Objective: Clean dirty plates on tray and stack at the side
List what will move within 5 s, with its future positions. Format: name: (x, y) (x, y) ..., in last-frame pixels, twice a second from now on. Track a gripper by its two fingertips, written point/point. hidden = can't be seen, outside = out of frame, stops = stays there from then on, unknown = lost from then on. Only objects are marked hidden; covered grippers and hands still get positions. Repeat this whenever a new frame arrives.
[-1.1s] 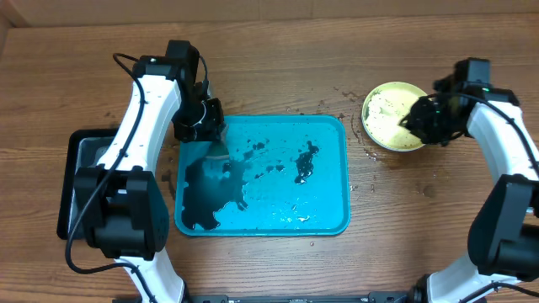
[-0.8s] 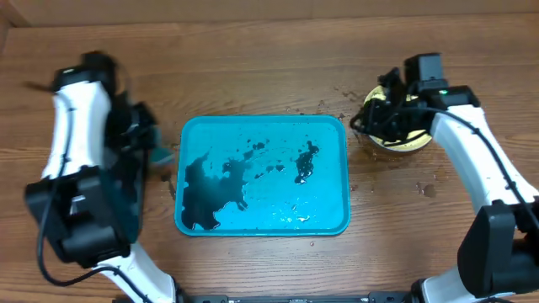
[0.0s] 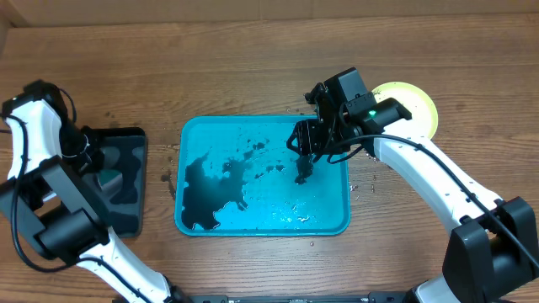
robot's left gripper: (96, 172)/(97, 170) (82, 192)/(111, 163) (79, 168)/(116, 129) (127, 220)/(169, 193) (127, 220)/(169, 193) (127, 220)/(169, 193) (127, 220)/(169, 193) (127, 220)/(169, 193) (127, 220)/(169, 193) (125, 223)/(169, 197) (152, 184)/(199, 186)
robot's right gripper: (295, 146)/(316, 146) (296, 147)/(317, 146) (332, 175)/(358, 171) (327, 164)/(372, 160) (330, 170)/(376, 165) (384, 155)/(422, 159) (393, 164)/(430, 164) (402, 165)/(441, 172) stops

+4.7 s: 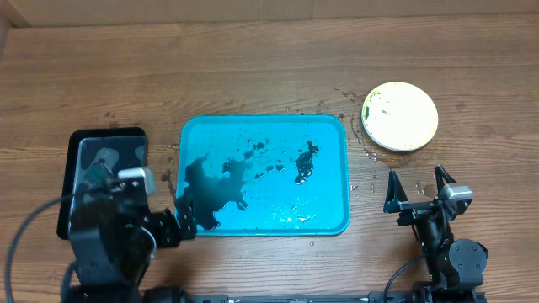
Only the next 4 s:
robot's left gripper: (144, 201)/(191, 193) (155, 173)/(201, 176) (155, 171)/(201, 176) (155, 179)/(199, 179) stops

